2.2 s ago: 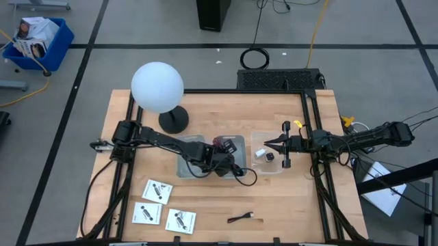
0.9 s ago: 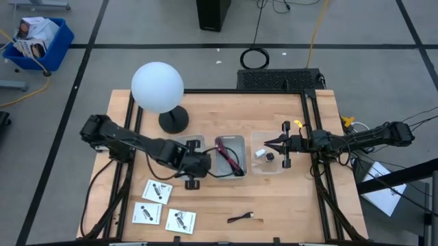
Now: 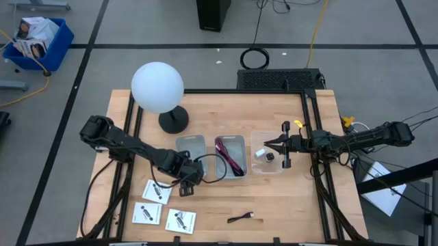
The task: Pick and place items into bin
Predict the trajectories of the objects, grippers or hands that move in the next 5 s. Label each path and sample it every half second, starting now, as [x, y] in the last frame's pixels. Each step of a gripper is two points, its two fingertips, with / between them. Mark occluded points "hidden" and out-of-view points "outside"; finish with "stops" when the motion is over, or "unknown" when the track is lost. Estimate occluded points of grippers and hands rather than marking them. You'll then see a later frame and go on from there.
short black USB cable: [240, 217] [240, 217] [240, 217] [240, 217] [240, 217] [240, 217] [240, 217] [240, 217] [241, 213] [242, 208] [241, 201]
robot's left gripper: [192, 172]/[193, 181] [187, 178]/[187, 179] [184, 179]/[184, 181] [189, 177]/[189, 184] [211, 188]/[211, 198] [229, 216]/[228, 219] [239, 208]/[237, 219] [237, 216]/[235, 228] [238, 206]/[236, 215] [235, 197]/[233, 206] [232, 206]/[232, 207]

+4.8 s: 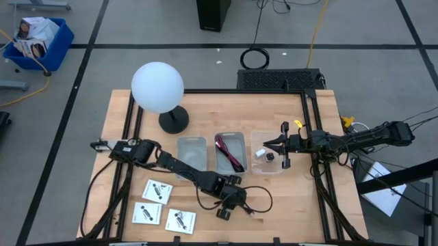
short black USB cable: [243, 206] [238, 192] [233, 168] hidden hidden [225, 163] stops
robot's left gripper: [234, 202]/[232, 206] [232, 210]/[231, 211] [227, 157]/[227, 157] [222, 155]/[221, 155] [227, 153]/[224, 159] [212, 168]/[209, 176] [184, 188]/[184, 189] [179, 182]/[179, 183] [172, 179]/[172, 180] [171, 176]/[171, 177] [172, 172]/[172, 173]
robot's right gripper: [264, 144]/[264, 143] [264, 144]/[264, 143] [264, 144]/[264, 143] [263, 144]/[263, 143] [263, 144]/[263, 143] [263, 145]/[263, 144] [264, 144]/[264, 143] [264, 144]/[264, 143] [266, 147]/[266, 146] [248, 163]/[248, 163] [221, 202]/[218, 194]

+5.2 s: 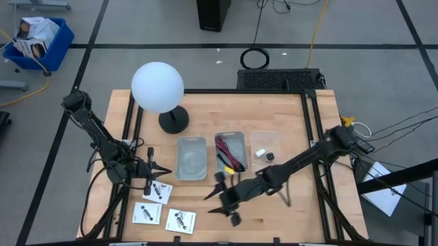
robot's left gripper: [171, 172]/[171, 173] [170, 175]/[170, 176] [170, 175]/[170, 176] [170, 176]/[170, 176] [169, 172]/[169, 173] [162, 172]/[162, 175] [164, 176]/[164, 185] [164, 175]/[163, 184] [165, 178]/[164, 186] [165, 186]/[164, 187] [166, 185]/[166, 186]
robot's right gripper: [210, 210]/[206, 199] [193, 222]/[189, 212] [191, 220]/[187, 210] [214, 196]/[214, 196] [250, 157]/[250, 157] [265, 143]/[265, 143] stops

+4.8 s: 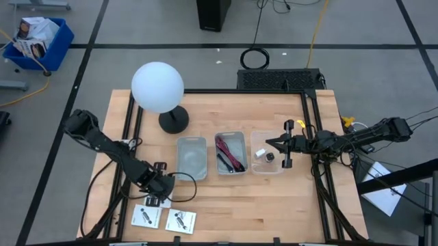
white product box: [158, 196] [172, 189] [182, 150] [186, 154] [190, 157] [192, 161] [194, 165] stops
robot's left gripper: [165, 188]/[165, 188] [179, 177]/[179, 177] [191, 147]/[191, 147] [195, 147]/[195, 147] [200, 160]/[199, 160] [199, 166]/[199, 166] [199, 166]/[198, 166] [202, 160]/[198, 160] [194, 174]/[191, 178] [193, 200]/[191, 205] [187, 210]/[186, 215]

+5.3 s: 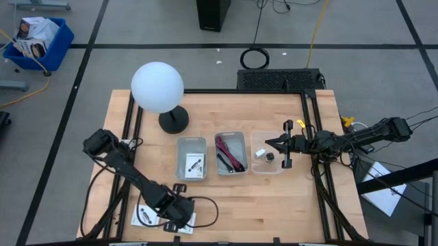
white product box: [181, 221] [181, 221] [181, 221] [181, 222] [179, 223] [180, 215] [188, 174] [185, 151] [188, 156] [189, 159] [192, 161]
robot's left gripper: [184, 209]/[183, 214] [183, 208]/[182, 215] [184, 203]/[183, 217] [186, 206]/[185, 217] [183, 210]/[183, 214] [184, 213]/[184, 213] [191, 162]/[191, 162] [192, 148]/[192, 149] [197, 156]/[196, 156] [197, 160]/[197, 160] [198, 161]/[198, 161]

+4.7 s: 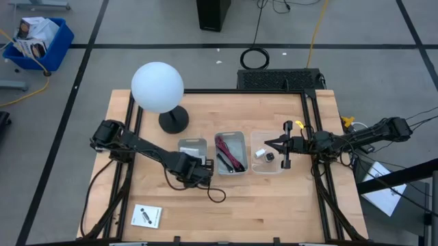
white product box: [146, 216] [146, 216] [146, 216] [146, 216] [146, 216] [147, 218] [147, 220] [158, 202] [169, 183] [181, 161] [190, 149]
robot's left gripper: [199, 162]/[198, 162] [200, 160]/[196, 161] [198, 152]/[193, 155] [163, 181]/[162, 188] [152, 198]/[153, 211] [148, 207]/[148, 219] [148, 210]/[148, 215] [148, 210]/[148, 211] [163, 183]/[163, 183] [184, 137]/[184, 137] [196, 148]/[196, 148]

